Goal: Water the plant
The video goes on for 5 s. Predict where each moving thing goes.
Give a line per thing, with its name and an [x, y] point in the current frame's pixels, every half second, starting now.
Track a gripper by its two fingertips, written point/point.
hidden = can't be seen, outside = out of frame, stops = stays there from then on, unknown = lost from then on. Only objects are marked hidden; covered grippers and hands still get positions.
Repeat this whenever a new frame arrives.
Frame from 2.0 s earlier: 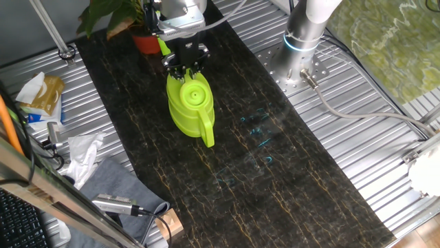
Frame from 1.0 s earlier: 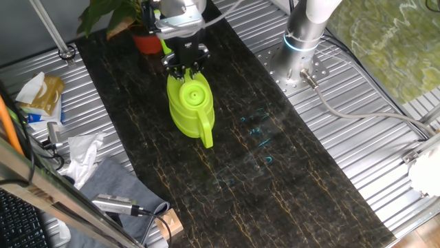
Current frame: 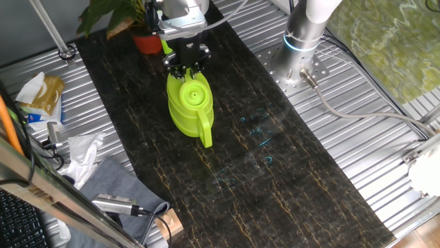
green watering can: [188, 98] [188, 98] [188, 98] [188, 98] [188, 98] [188, 100] [187, 98] [186, 94] [187, 91] stops

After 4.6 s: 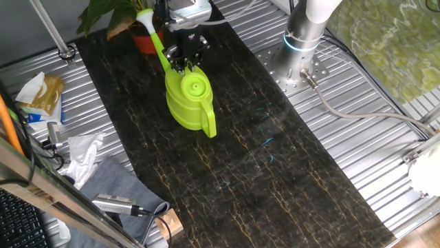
green watering can: [187, 90] [187, 89] [188, 88] [188, 87] [189, 86] [189, 83] [190, 81] stops
gripper: [188, 72]/[183, 75] [188, 70]/[183, 73] [188, 70]/[183, 73] [189, 69]/[183, 71] [190, 67]/[184, 69] [190, 65]/[185, 67] [191, 62]/[186, 65] stops

